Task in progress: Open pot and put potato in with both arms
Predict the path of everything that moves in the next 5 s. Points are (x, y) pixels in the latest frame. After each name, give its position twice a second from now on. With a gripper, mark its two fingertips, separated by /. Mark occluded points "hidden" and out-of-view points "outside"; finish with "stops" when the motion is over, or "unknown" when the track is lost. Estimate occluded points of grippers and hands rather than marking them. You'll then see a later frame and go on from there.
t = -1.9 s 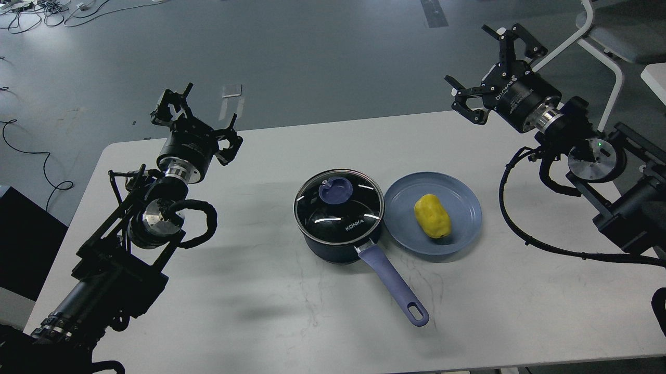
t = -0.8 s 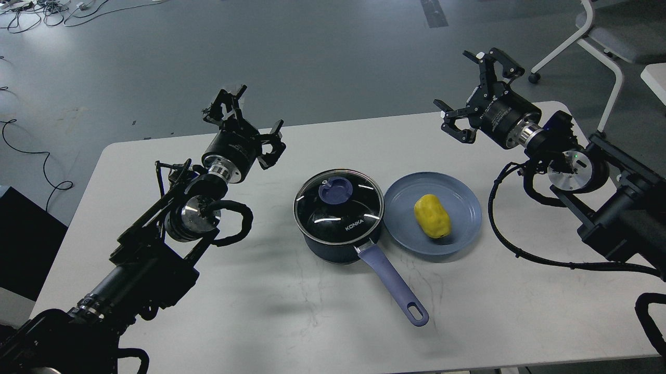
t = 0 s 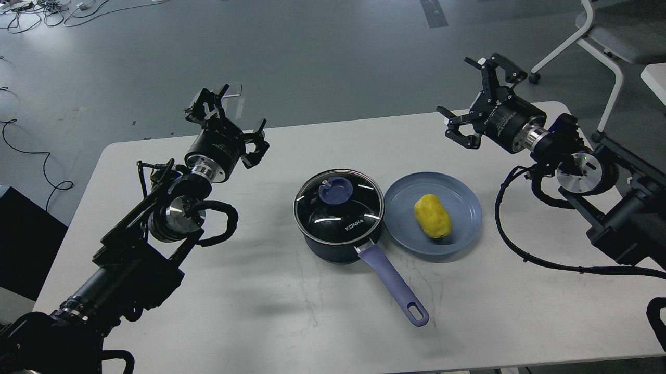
glass pot lid with blue knob: (339, 206) (339, 206) (339, 206) (341, 206) (341, 206) (341, 206) (340, 206) (340, 206) (342, 208) (342, 209) (342, 181)
robot's left gripper: (226, 85)/(261, 116) (257, 45)/(256, 80) (382, 153)/(350, 119) (388, 196)/(366, 154) (383, 200)/(359, 160) (377, 212)/(355, 173) (370, 209)/(347, 174) (362, 208)/(341, 177) (361, 204)/(350, 187) (361, 206)/(350, 189) (364, 174)/(352, 158)
robot's right gripper: (464, 58)/(437, 103) (482, 56)/(455, 101) (495, 58)/(468, 103) (500, 62)/(474, 107) (500, 63)/(473, 107) (501, 63)/(474, 108) (501, 66)/(474, 110) (502, 69)/(475, 113) stops

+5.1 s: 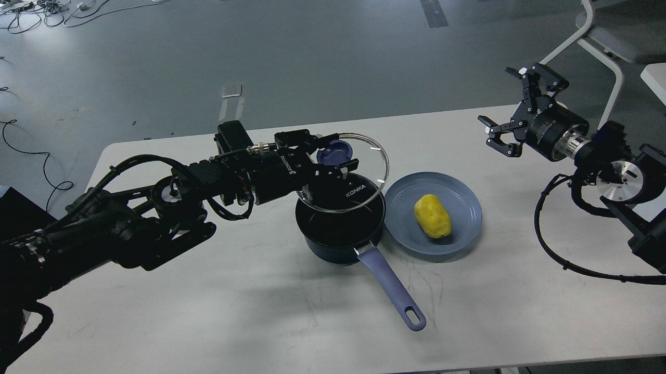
glass pot lid with blue knob: (342, 172) (260, 184) (245, 199) (244, 213) (243, 227) stops
yellow potato: (433, 216) (433, 216) (433, 216) (433, 216) (433, 216) (433, 216) (433, 216) (433, 216) (433, 216) (431, 214) (420, 202)
robot's left gripper: (359, 164)/(347, 148) (270, 164)/(256, 151) (242, 208)/(228, 197) (255, 221)/(236, 207) (259, 227)/(231, 207) (236, 143)/(206, 142) (172, 33)/(179, 76) (181, 39)/(191, 85) (177, 57)/(186, 101) (171, 64)/(181, 107) (169, 65)/(180, 109)
robot's right gripper: (506, 68)/(479, 113) (497, 73)/(472, 117) (492, 75)/(469, 119) (494, 75)/(471, 120) (495, 76)/(472, 120) (494, 67)/(473, 112) (450, 129)/(471, 155) (441, 195)/(471, 192) (428, 221)/(455, 212) (424, 225)/(440, 215) (426, 210)/(436, 203)

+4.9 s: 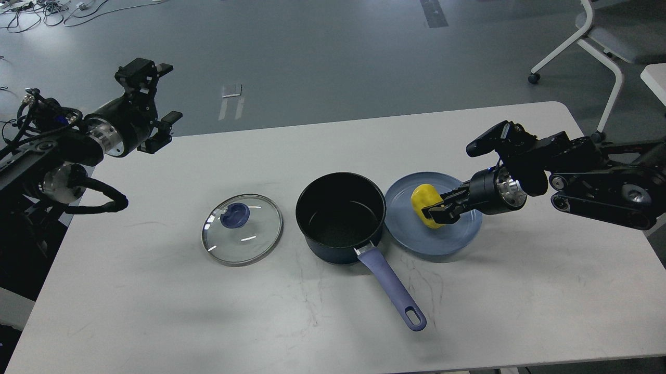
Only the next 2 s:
yellow potato: (430, 206) (375, 183) (340, 202) (346, 225) (353, 229)
robot's left gripper: (169, 64)/(179, 108) (169, 66)/(179, 109) (167, 62)/(179, 105) (177, 60)/(193, 104) (190, 71)/(219, 110)
robot's right gripper: (428, 217)/(438, 209) (388, 179)/(397, 170) (327, 213)/(352, 186) (310, 118)/(342, 126) (412, 10)/(392, 62)

